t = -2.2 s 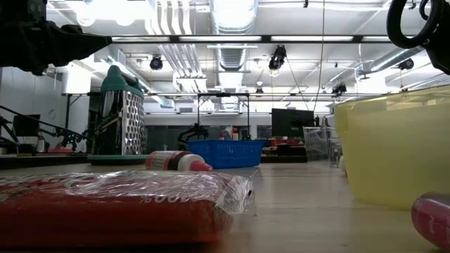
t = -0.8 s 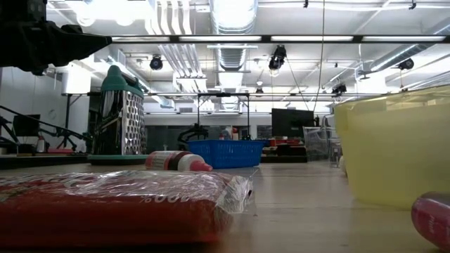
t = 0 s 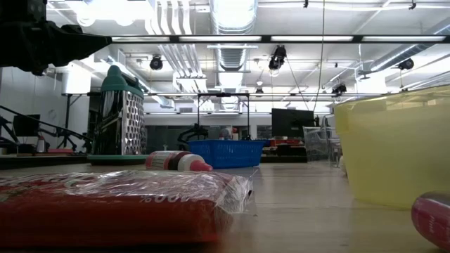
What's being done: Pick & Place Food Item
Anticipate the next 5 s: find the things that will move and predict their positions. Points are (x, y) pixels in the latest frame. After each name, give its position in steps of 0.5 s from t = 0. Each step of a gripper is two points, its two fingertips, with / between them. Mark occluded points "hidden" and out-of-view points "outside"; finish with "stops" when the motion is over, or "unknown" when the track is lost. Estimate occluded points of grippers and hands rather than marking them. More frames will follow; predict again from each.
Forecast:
robot's right gripper: outside outside outside (404, 85)/outside (418, 153)/outside (430, 181)/outside outside outside outside outside outside

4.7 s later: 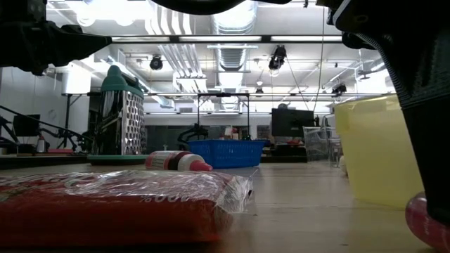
red cylindrical bottle: (435, 221) (435, 221) (410, 181) (365, 78) (347, 2) hidden hidden hidden (446, 6) hidden hidden
robot's right gripper: outside outside outside (329, 38)/(353, 47) outside outside outside outside outside outside outside

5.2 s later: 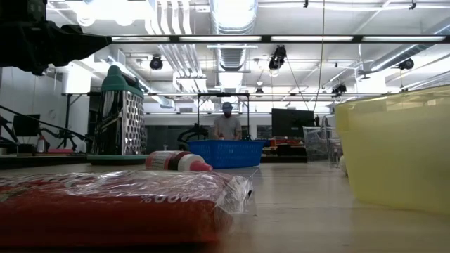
robot's right gripper: outside outside outside outside outside outside outside outside outside outside (264, 2)/(277, 8)

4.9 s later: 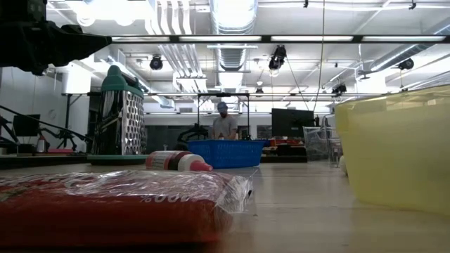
white bottle with pink cap: (177, 162) (177, 162) (177, 162) (177, 162) (177, 162) (177, 162) (176, 162) (169, 162) stops
robot's right gripper: outside (256, 43)/(266, 45) (200, 55)/(211, 61) (197, 89)/(208, 94) (204, 125)/(216, 127) (200, 135)/(220, 138) (195, 151)/(216, 154) (189, 160)/(210, 165) (188, 166)/(210, 171) (190, 176)/(212, 180) (196, 179)/(210, 181)

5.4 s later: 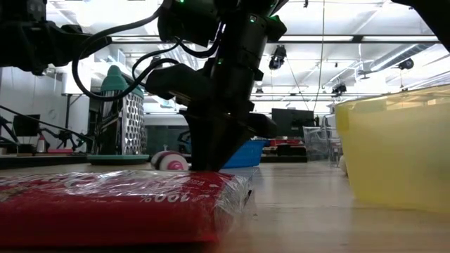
small dark bottle: hidden hidden hidden hidden (220, 63) (263, 35) (332, 7) (380, 32) (423, 71) hidden hidden
robot's right gripper: (197, 179)/(205, 180) (197, 179)/(204, 180) (197, 172)/(204, 174) (201, 124)/(207, 127) (216, 74)/(222, 78) (264, 29)/(271, 36) outside/(359, 2) outside outside outside (438, 153)/(448, 155)

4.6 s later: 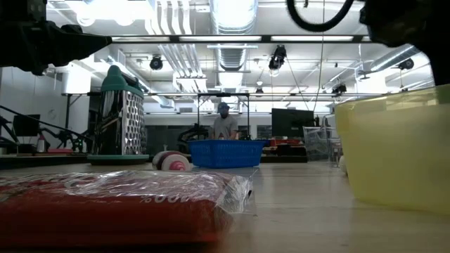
robot's right gripper: outside (438, 159)/(449, 161) (443, 190)/outside (435, 184)/(449, 187) (431, 186)/(449, 189) (423, 183)/outside (421, 181)/outside (407, 128)/(438, 141) (324, 42)/(341, 62) (252, 38)/(266, 58) (211, 53)/(226, 72)

